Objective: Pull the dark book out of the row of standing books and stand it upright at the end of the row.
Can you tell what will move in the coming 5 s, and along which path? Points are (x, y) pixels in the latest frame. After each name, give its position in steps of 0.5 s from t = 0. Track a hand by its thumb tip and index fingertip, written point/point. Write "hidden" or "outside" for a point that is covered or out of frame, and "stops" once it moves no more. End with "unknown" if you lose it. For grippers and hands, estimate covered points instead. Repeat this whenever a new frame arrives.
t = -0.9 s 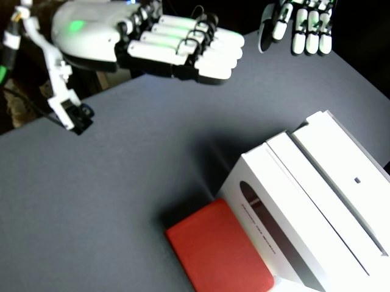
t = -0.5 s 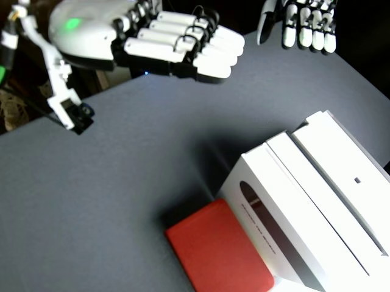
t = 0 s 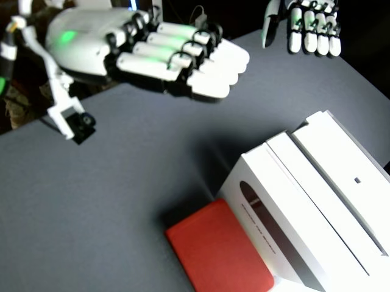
dark hardcover book: (313, 207) (313, 207) (313, 207) (311, 201) (301, 175) (280, 158) (259, 141) (247, 149) (235, 157) stops
left robot hand: (175, 54)/(248, 57) (210, 76)/(297, 92) (245, 89)/(336, 109) (250, 98)/(331, 119) (246, 74)/(320, 87) (225, 66)/(287, 77) (204, 58)/(255, 67) (192, 58)/(231, 69) (180, 58)/(207, 70) (158, 43)/(210, 39) (137, 27)/(219, 7)
right robot hand: (264, 47)/(294, 52) (264, 51)/(292, 61) (268, 52)/(293, 62) (268, 51)/(295, 62) (269, 52)/(297, 63) (271, 52)/(298, 62) (273, 51)/(300, 61) (274, 52)/(302, 62) (275, 52)/(303, 62) (277, 51)/(312, 54) (278, 49)/(320, 47)

